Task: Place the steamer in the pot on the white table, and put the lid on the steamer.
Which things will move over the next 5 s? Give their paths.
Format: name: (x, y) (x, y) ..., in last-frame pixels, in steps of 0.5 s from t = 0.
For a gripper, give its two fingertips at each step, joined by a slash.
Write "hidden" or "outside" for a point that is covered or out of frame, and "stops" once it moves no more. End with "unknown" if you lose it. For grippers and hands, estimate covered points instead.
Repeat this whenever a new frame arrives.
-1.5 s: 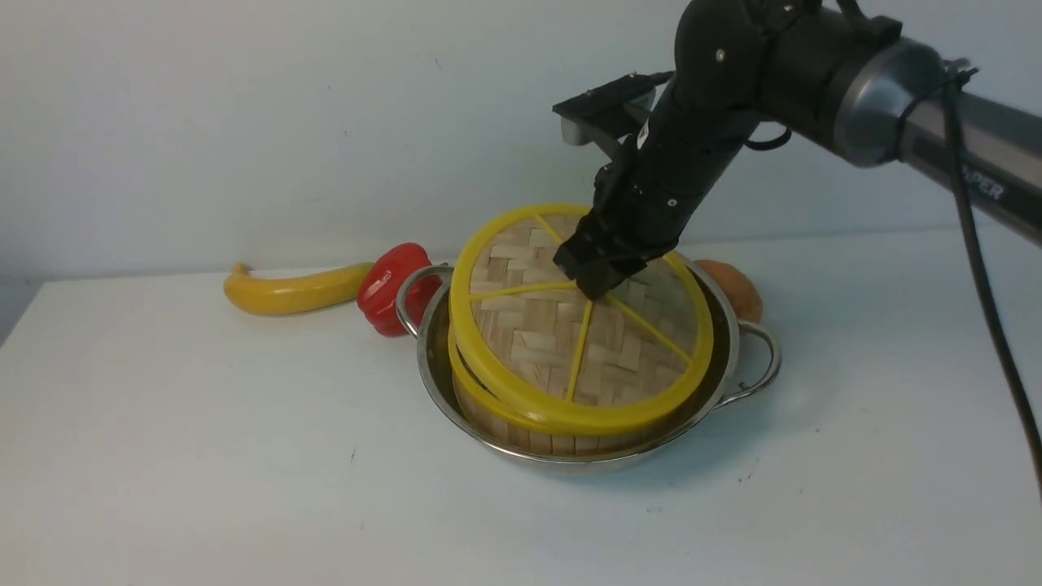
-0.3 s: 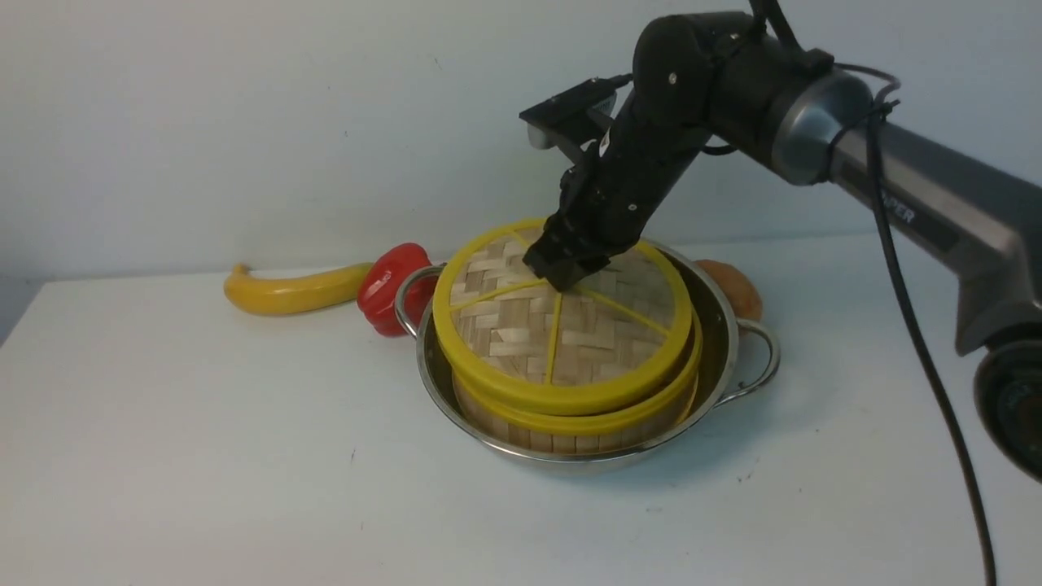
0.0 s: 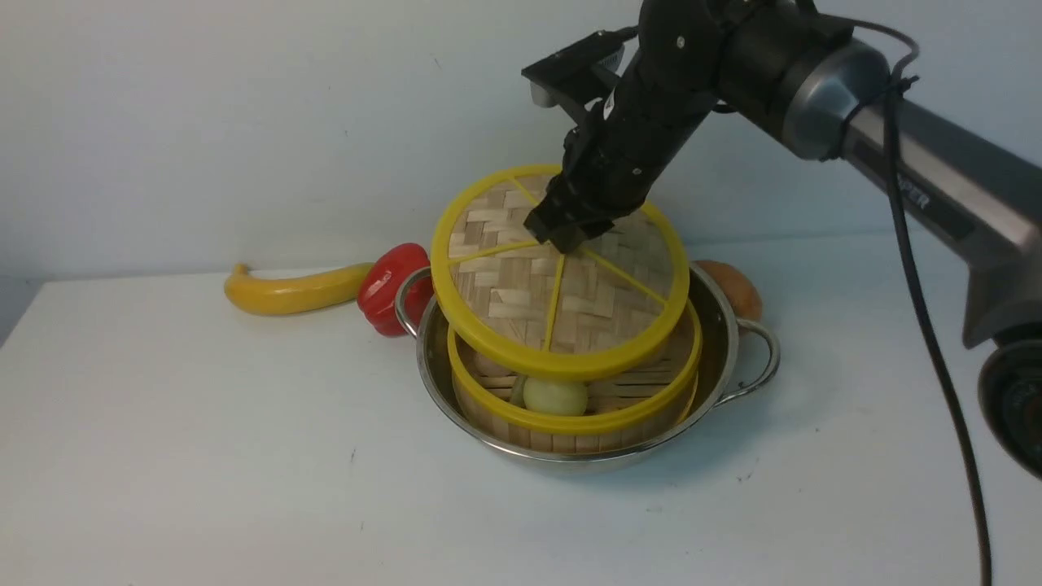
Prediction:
woven bamboo lid with yellow rim: (560, 273) (579, 285) (597, 298) (585, 320) (579, 328) (575, 332) (574, 331) (572, 330) (572, 323) (575, 316) (577, 316)
robot's right gripper: (561, 232)/(573, 224) (569, 182)/(584, 175) (597, 251)/(610, 242) (586, 284)/(598, 275) (572, 274)/(585, 266) (567, 287)/(579, 279) (572, 283)/(584, 274) (561, 286)/(573, 278) (567, 266)/(579, 258) stops

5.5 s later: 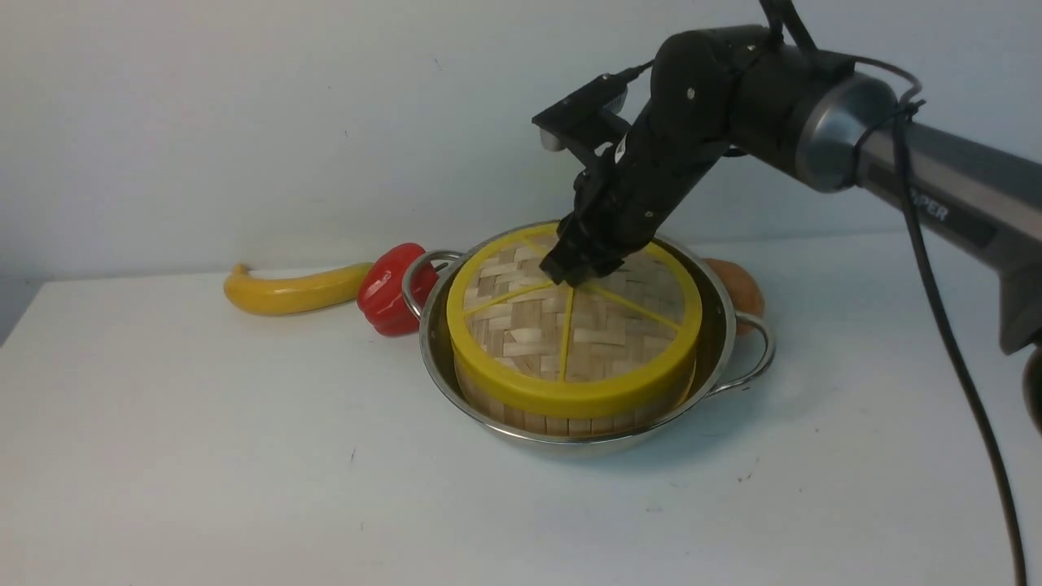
robot's right gripper: (569, 266)/(584, 255) (563, 258)/(586, 241) (701, 43)/(704, 41) outside outside outside outside outside outside outside outside

